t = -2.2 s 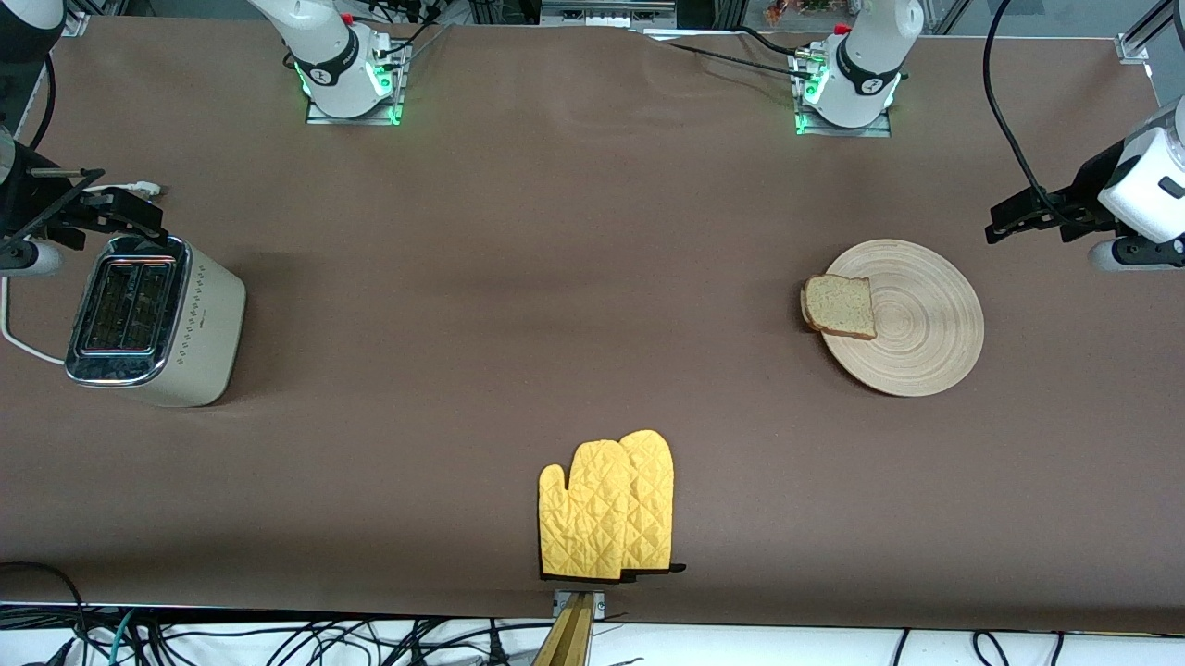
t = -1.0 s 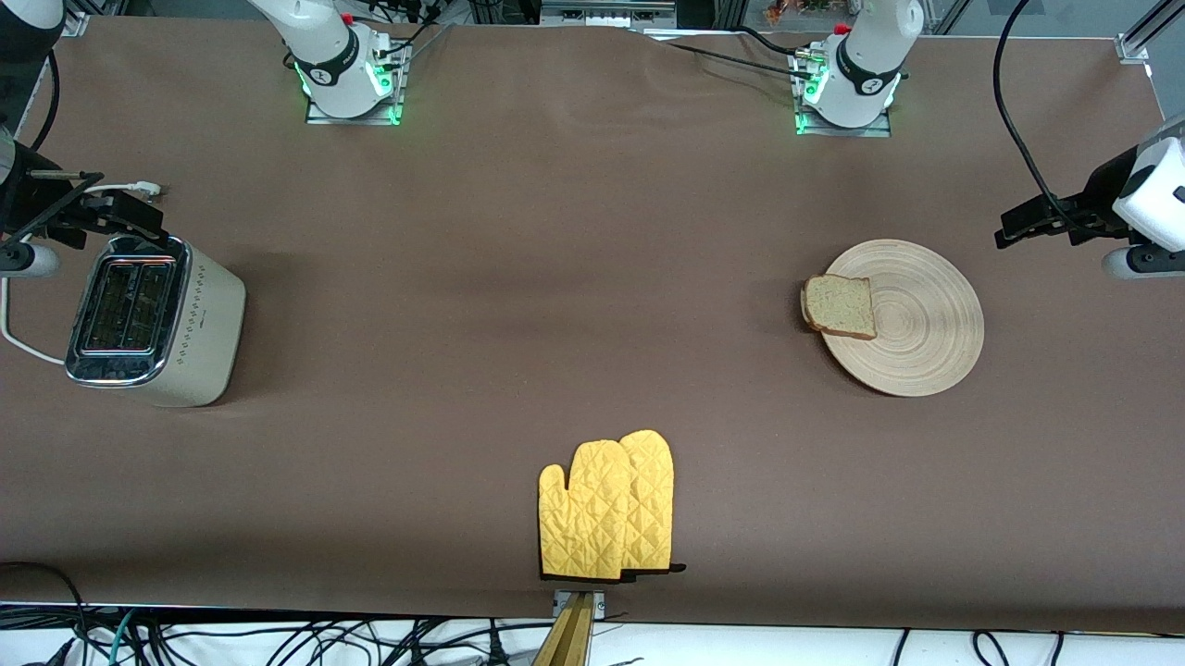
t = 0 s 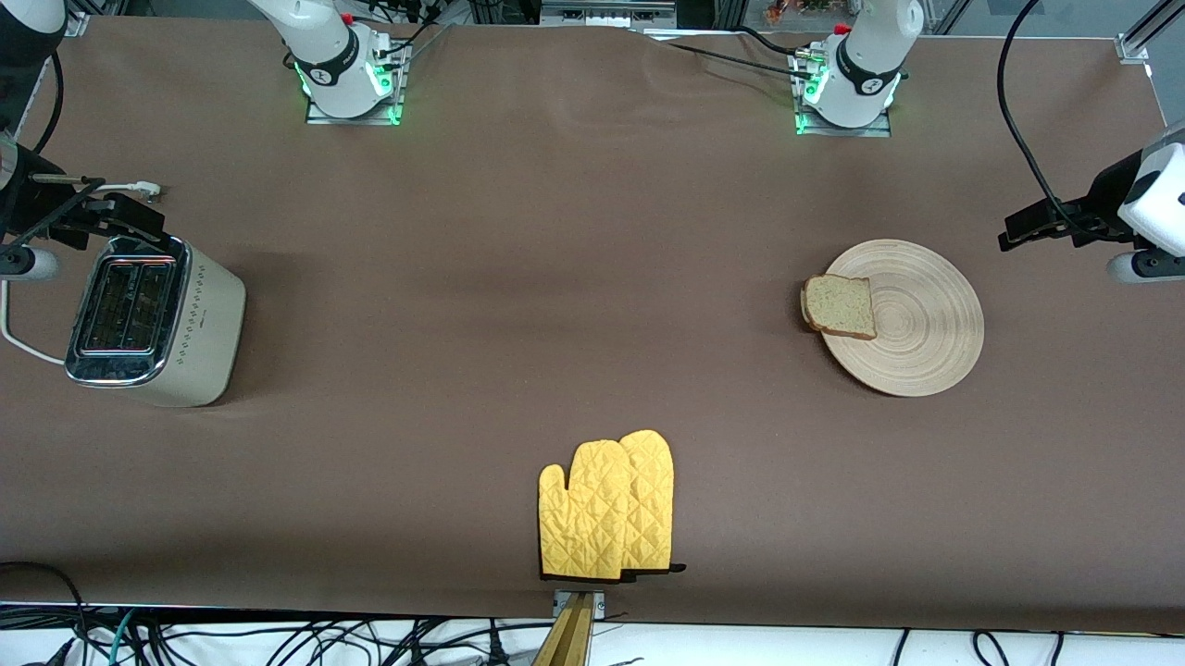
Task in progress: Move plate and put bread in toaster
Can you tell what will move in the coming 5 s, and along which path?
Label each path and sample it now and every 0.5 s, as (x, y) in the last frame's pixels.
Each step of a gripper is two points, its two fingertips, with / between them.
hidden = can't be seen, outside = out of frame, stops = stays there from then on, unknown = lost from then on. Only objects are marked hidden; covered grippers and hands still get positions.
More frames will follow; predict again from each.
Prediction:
robot's left gripper: (1003, 243)/(1071, 239) (1004, 243)/(1071, 239) (1046, 249)/(1112, 245) (1076, 263)/(1134, 261) (1059, 299)/(1103, 300) (1020, 317)/(1042, 322) (988, 325)/(1002, 334) (988, 308)/(993, 323) (986, 303)/(988, 321) (979, 302)/(979, 320) (974, 306)/(974, 320)

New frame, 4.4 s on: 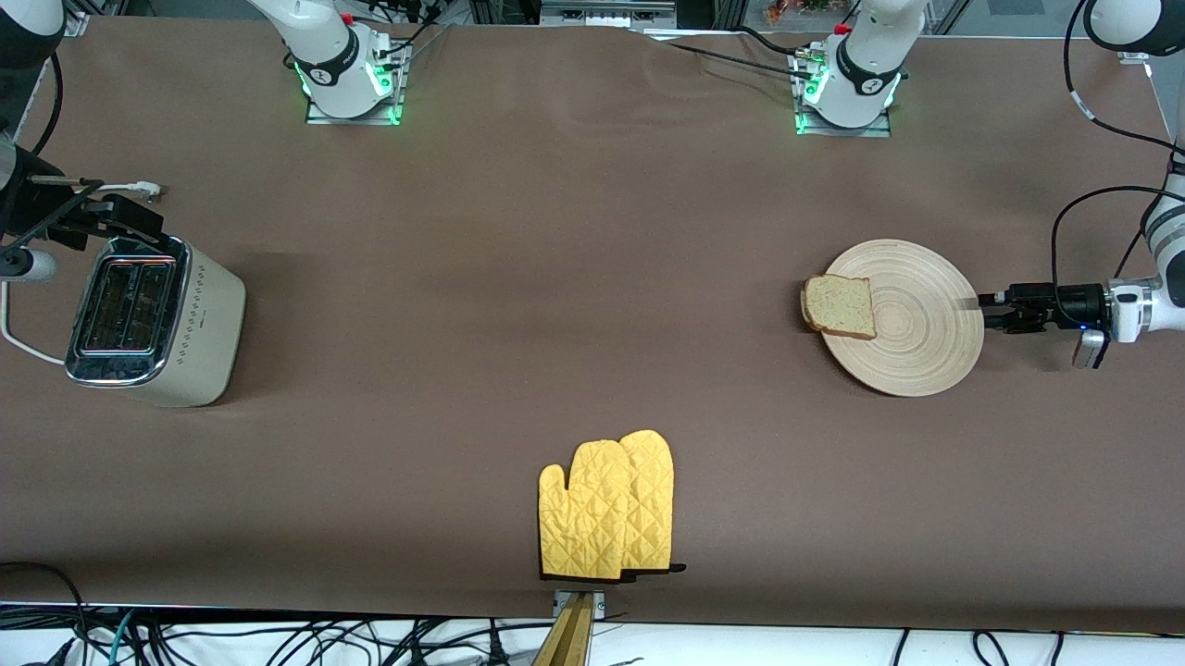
round wooden plate: (902, 316) (902, 316) (902, 316) (899, 315) (891, 321) (867, 339) (796, 359) (724, 380) (652, 385) (599, 366) (574, 352)
slice of bread: (839, 305) (839, 305) (839, 305) (842, 276) (834, 284) (810, 302) (737, 324) (664, 347) (592, 354) (542, 339) (522, 329)
robot's left gripper: (980, 301)/(980, 321) (976, 304)/(976, 320) (964, 312)/(964, 320) (960, 317)/(960, 319) (954, 316)/(953, 318) (931, 336)/(930, 337) (884, 355)/(884, 356) (799, 375)/(800, 375) (720, 375)/(721, 376) (668, 351)/(670, 352) (644, 340)/(646, 341)

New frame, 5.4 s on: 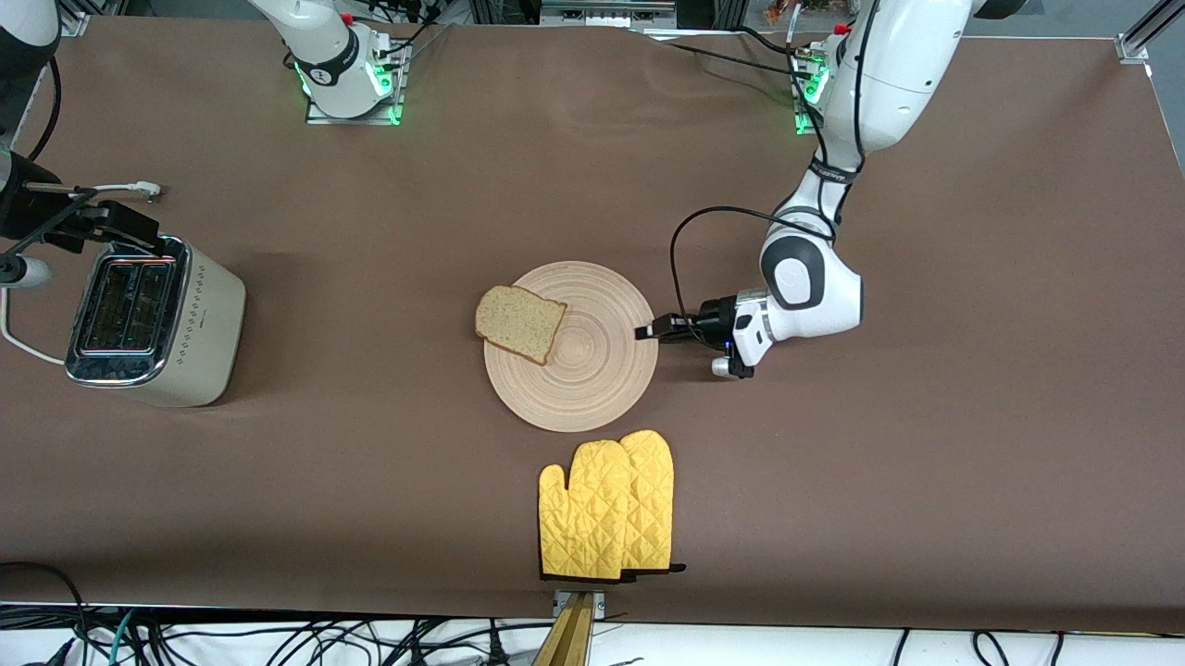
robot's left gripper: (635, 334)/(637, 334) (630, 331)/(633, 332) (649, 344)/(666, 346) (773, 347)/(797, 352) (877, 323)/(919, 329) (893, 284)/(954, 286) (974, 241)/(1047, 236) (1011, 251)/(1086, 243) stops
robot's right gripper: (85, 246)/(158, 250) (88, 247)/(161, 250) (97, 251)/(170, 253) (144, 261)/(208, 262) (230, 281)/(283, 291) (327, 302)/(370, 320) (419, 290)/(458, 313) (456, 290)/(493, 313) (473, 287)/(509, 309) (485, 293)/(505, 305) (500, 295)/(505, 298)

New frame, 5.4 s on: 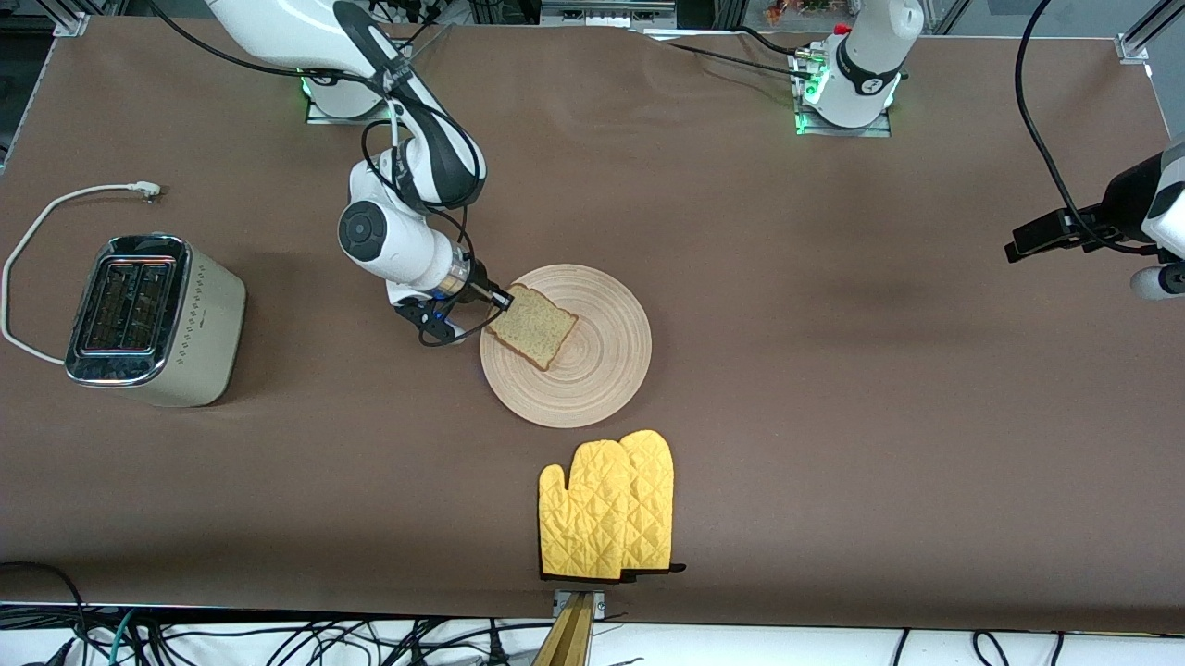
slice of bread: (531, 326) (490, 316) (407, 294) (263, 259) (160, 246) (122, 259) (85, 272) (67, 295) (62, 305) stops
robot's right gripper: (504, 299)/(507, 300) (482, 292)/(485, 294) (369, 267)/(372, 268) (212, 237)/(217, 237) (108, 223)/(113, 223) (65, 229)/(70, 229) (36, 253)/(42, 253) (12, 273)/(19, 273) outside/(5, 287) stops

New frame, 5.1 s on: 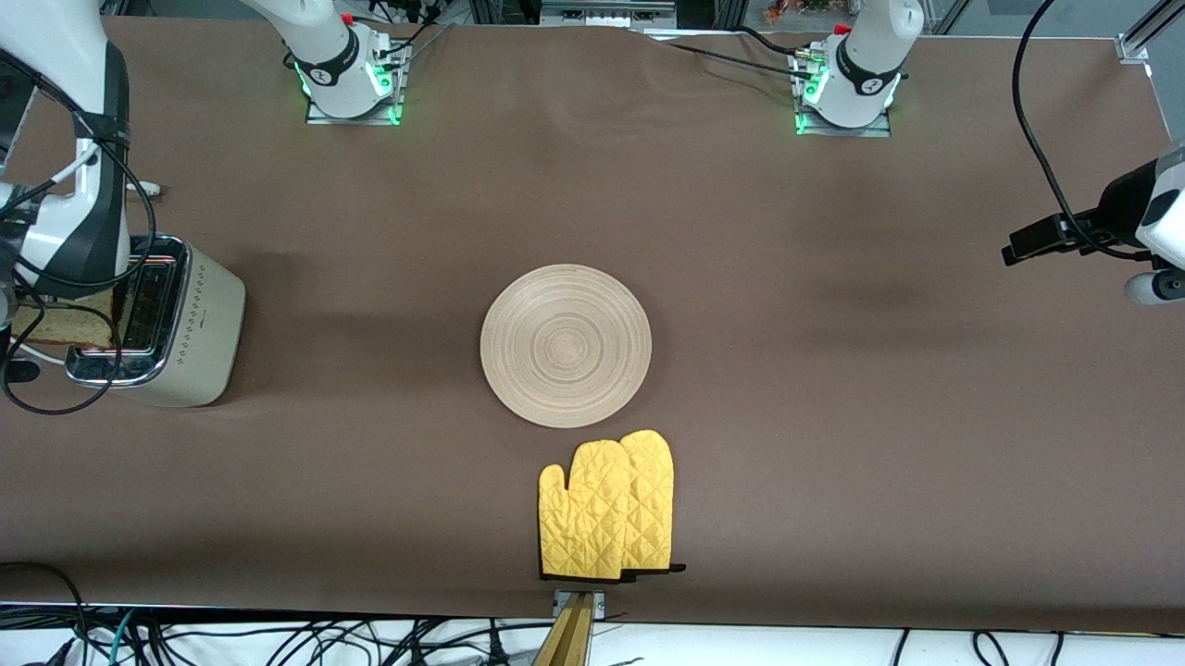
slice of bread: (65, 311) (61, 310) (60, 309) (83, 313) (101, 314) (109, 313) stops
robot's right gripper: outside/(5, 290) outside outside/(3, 288) (31, 300)/(37, 301) (73, 306)/(78, 307) (73, 308)/(102, 313) (20, 310)/(102, 322) (56, 286)/(140, 292) (143, 289)/(215, 285) (164, 276)/(229, 266) (111, 246)/(181, 237)

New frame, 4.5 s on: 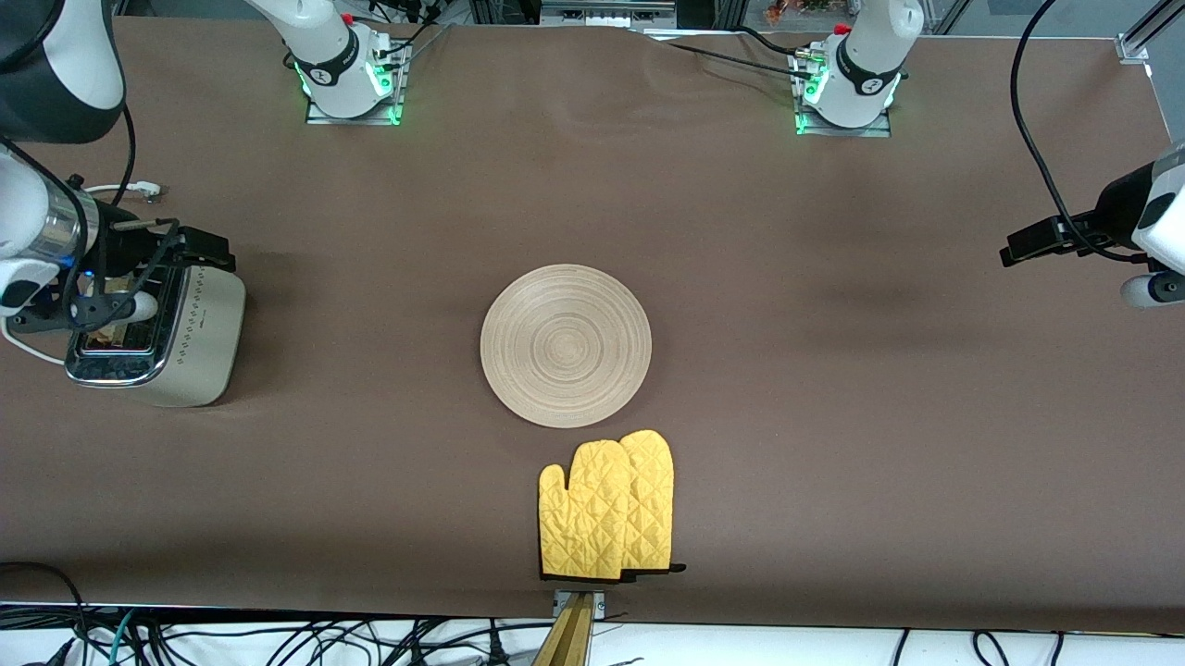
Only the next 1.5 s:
robot's right gripper: (164, 275)/(229, 265) (110, 244)/(180, 236) (99, 233)/(172, 230) (100, 236)/(172, 234)

